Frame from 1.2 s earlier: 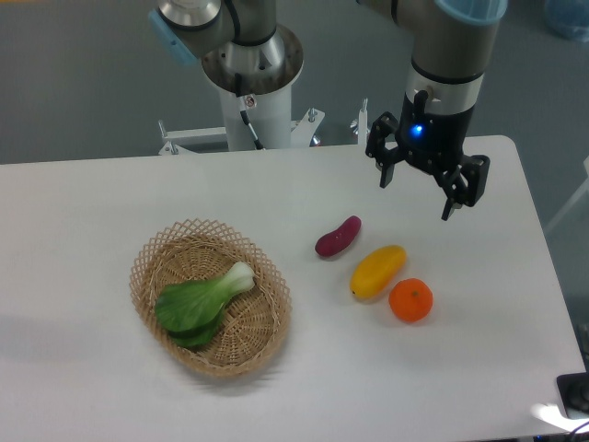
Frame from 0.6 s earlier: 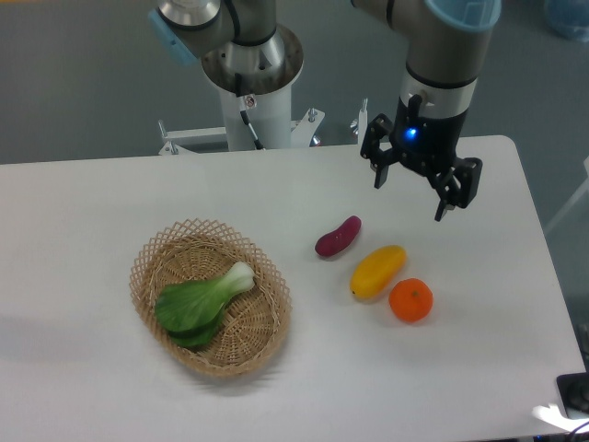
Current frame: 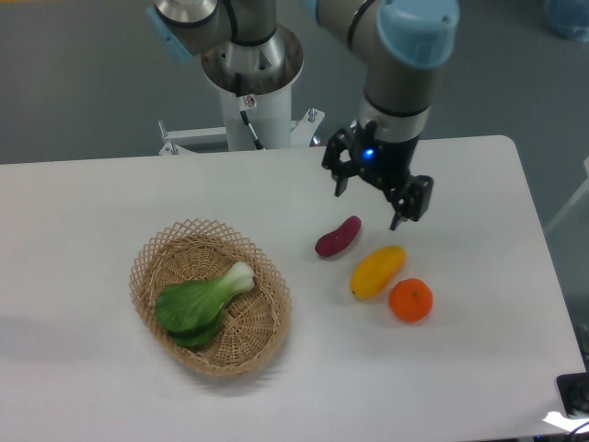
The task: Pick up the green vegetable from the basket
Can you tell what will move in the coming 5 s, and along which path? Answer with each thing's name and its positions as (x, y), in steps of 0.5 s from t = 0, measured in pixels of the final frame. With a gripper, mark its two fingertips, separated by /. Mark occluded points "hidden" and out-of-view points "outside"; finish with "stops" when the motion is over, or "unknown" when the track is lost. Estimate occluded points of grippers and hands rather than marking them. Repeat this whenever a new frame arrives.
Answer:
green bok choy: (200, 305) (200, 305) (200, 305) (200, 305) (200, 305) (200, 305) (201, 306) (205, 311) (207, 312) (216, 310) (252, 301)
gripper: (391, 225)/(340, 194) (338, 247)/(288, 222) (271, 269)/(228, 242) (245, 286)/(208, 256) (245, 292)/(208, 264) (245, 299)/(208, 274) (244, 299)/(213, 279) (238, 298)/(218, 285) (237, 299)/(220, 287) (241, 296)/(224, 285) (274, 287)/(255, 275)

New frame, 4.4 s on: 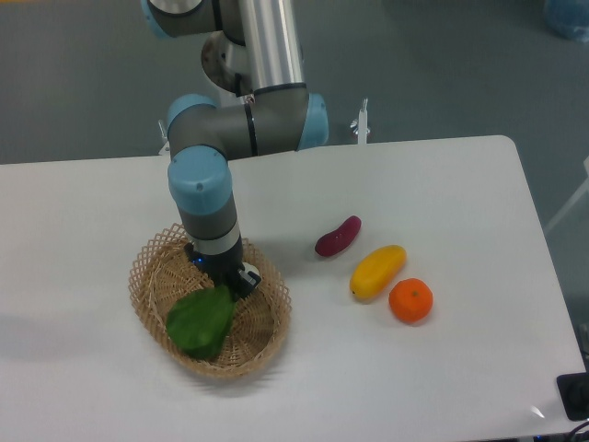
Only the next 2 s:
green bok choy: (208, 312) (244, 303) (287, 289) (345, 260) (372, 244)
gripper: (238, 297)/(221, 286) (263, 292)/(245, 280) (320, 273)/(299, 261) (386, 239)/(365, 225) (412, 227)/(391, 212)

